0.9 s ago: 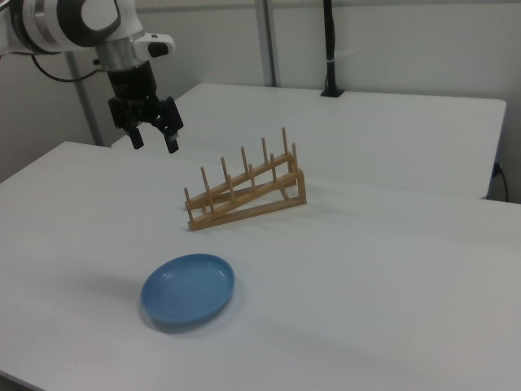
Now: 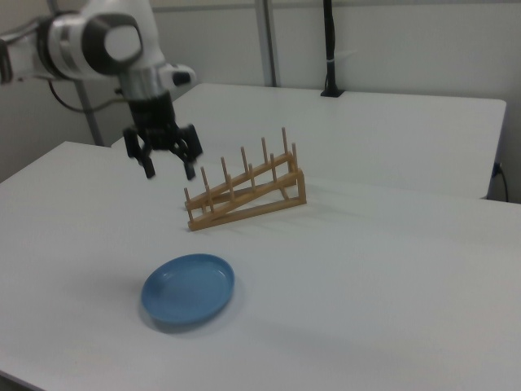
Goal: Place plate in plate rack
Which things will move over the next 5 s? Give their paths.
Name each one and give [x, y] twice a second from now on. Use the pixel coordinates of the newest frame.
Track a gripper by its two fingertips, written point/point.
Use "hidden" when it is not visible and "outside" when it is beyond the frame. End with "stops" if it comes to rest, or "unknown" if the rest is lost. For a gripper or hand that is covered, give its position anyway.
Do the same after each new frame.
blue plate: [188, 289] [188, 289] [188, 289] [192, 270] [204, 202] [217, 135] [235, 117] [239, 126] [238, 139] [236, 152] [237, 158]
gripper: [191, 178]/[154, 177] [236, 259]/[201, 260] [241, 283]/[222, 284] [237, 284]/[234, 284] [241, 195]/[239, 195] [237, 127]/[235, 126] [253, 112]/[252, 112] [257, 125]/[256, 125] [249, 134]/[247, 135] [252, 124]/[234, 129] [226, 128]/[205, 125]

